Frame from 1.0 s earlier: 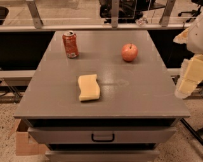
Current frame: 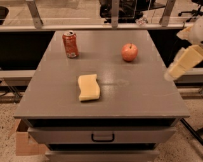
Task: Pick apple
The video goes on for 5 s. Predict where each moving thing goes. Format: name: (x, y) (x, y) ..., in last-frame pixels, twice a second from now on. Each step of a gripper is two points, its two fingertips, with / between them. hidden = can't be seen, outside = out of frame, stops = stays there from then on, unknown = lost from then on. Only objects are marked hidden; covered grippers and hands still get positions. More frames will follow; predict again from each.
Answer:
red apple: (129, 53) (129, 53) (129, 53) (129, 53) (129, 53) (129, 53) (129, 53) (129, 53) (129, 53) (129, 53) (125, 51)
robot gripper: (167, 78)/(177, 35) (155, 64)/(174, 35) (149, 65)/(168, 36) (146, 68)/(165, 38) (144, 66)/(165, 38) (141, 65)/(163, 38) (137, 65)/(156, 39) (133, 65)/(149, 40) (127, 65)/(142, 41) (123, 62)/(134, 43) (119, 56)/(127, 42)

